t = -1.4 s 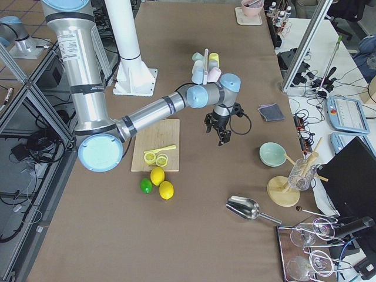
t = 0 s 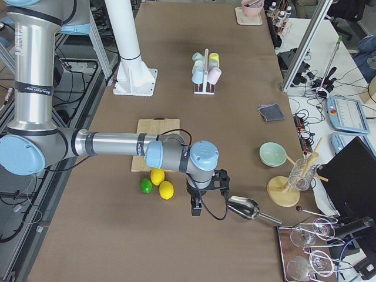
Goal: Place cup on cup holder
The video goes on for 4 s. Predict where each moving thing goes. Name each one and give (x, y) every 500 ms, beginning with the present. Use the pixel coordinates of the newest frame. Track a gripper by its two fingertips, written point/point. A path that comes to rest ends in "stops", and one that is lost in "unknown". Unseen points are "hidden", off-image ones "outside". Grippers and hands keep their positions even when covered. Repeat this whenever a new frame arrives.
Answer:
robot's right gripper: (193, 190)/(195, 212) (198, 188)/(192, 208) (194, 190)/(190, 211) (194, 191)/(190, 212) (193, 192)/(189, 213) (193, 192)/(189, 213) (193, 192)/(189, 213) stops

